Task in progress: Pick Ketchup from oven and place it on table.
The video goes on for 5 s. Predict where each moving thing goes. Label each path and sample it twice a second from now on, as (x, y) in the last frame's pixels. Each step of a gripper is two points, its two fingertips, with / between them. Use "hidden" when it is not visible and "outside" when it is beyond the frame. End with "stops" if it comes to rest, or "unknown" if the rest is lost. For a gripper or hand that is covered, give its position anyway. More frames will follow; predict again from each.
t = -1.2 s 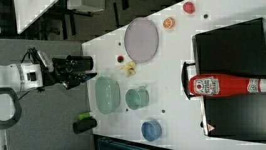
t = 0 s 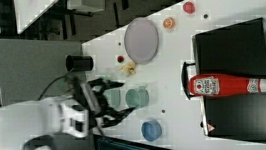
red plush ketchup bottle: (226, 85) (226, 85) (229, 88) (223, 85) (215, 80) (166, 74) (125, 75) (140, 81) (159, 86) (167, 87) (166, 85)
black two-finger gripper: (125, 84)/(136, 108) (180, 81)/(188, 109) (206, 78)/(211, 106) (206, 75)/(209, 100) (197, 72)/(199, 92) (150, 70)/(155, 88) (112, 74)/(117, 90) (129, 79)/(134, 93) (150, 83)/(153, 95) (145, 83)/(149, 96) (117, 79)/(122, 96)

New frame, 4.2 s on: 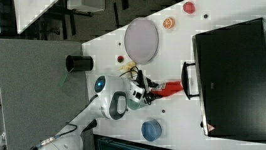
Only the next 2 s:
red plush ketchup bottle: (168, 89) (167, 86) (166, 84) (165, 81) (165, 81)
black two-finger gripper: (160, 85)/(162, 97) (131, 81)/(136, 96) (103, 77)/(109, 96) (75, 73)/(83, 95) (85, 69)/(94, 93)

